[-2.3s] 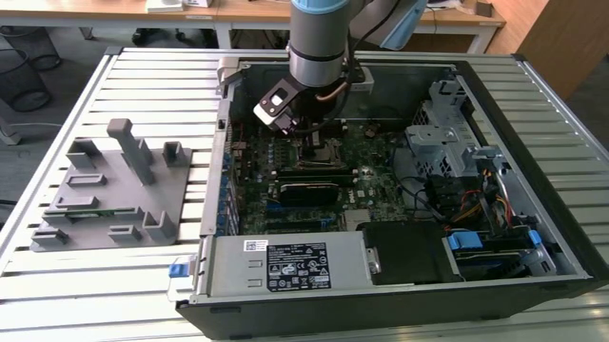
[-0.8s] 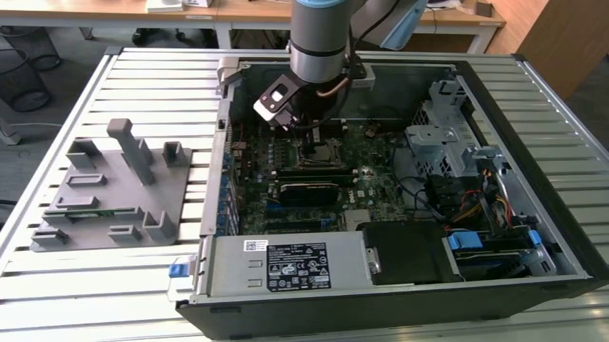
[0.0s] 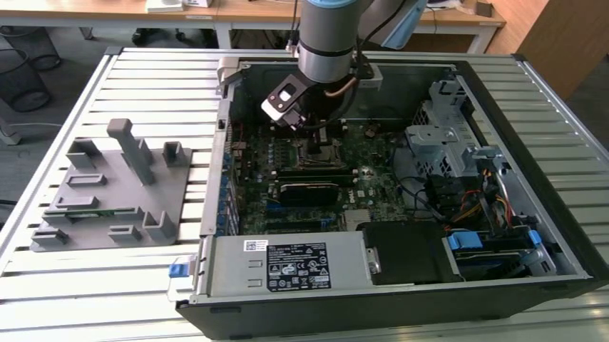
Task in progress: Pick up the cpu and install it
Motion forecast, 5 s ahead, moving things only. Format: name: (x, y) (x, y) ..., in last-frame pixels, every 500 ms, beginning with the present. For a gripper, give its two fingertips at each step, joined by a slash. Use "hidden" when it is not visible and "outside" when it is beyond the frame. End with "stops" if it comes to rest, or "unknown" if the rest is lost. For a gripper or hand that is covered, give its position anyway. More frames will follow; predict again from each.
gripper: (313, 160)/(313, 160) (317, 160)/(317, 160) (320, 160)/(320, 160) (321, 160)/(321, 160) (321, 159)/(321, 159) (321, 158)/(321, 158) (321, 157)/(321, 156) (322, 153)/(322, 153) (322, 150)/(322, 150) (323, 149)/(323, 149) (323, 145)/(323, 145)

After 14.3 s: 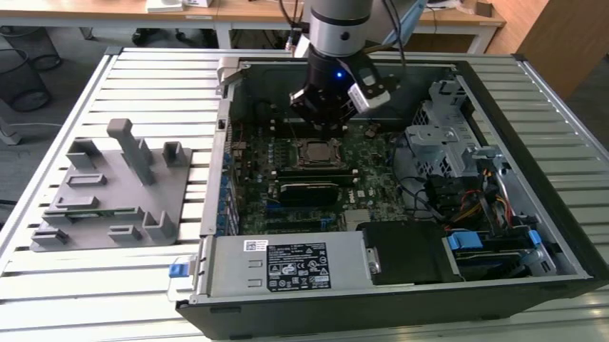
gripper: (324, 146)/(324, 146) (321, 146)/(321, 146) (318, 146)/(318, 146) (313, 146)/(312, 146) (307, 146)/(306, 146) (304, 144)/(303, 144) (299, 143)/(299, 143) (296, 143)/(295, 143) (290, 143)/(290, 143) (286, 143)/(286, 143) (285, 140)/(285, 140)

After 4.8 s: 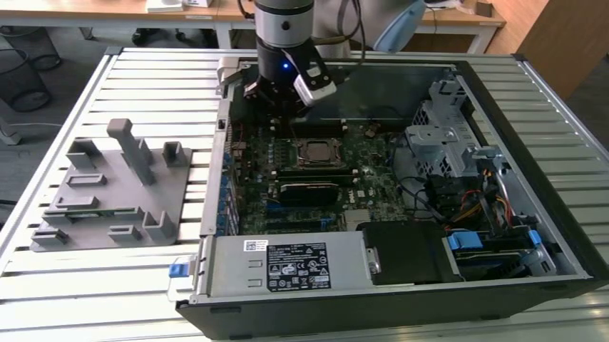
metal CPU socket lever: (293, 132) (293, 132) (293, 132) (293, 132) (293, 132) (293, 132) (295, 131) (299, 130) (311, 132) stops
gripper: (285, 141)/(285, 141) (284, 138)/(284, 138) (283, 136)/(282, 136) (282, 134)/(282, 134) (282, 131)/(281, 131) (282, 130)/(282, 130) (286, 129)/(286, 129) (292, 129)/(292, 129) (297, 129)/(297, 129) stops

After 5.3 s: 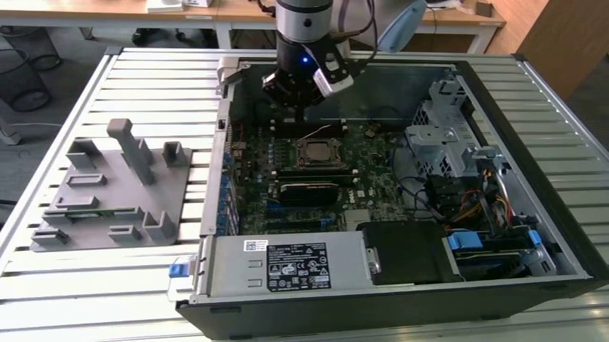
gripper: (299, 128)/(298, 128) (299, 130)/(299, 130) (300, 131)/(300, 131) (303, 133)/(303, 133) (304, 134)/(304, 134) (307, 135)/(307, 135) (310, 135)/(309, 135) stops

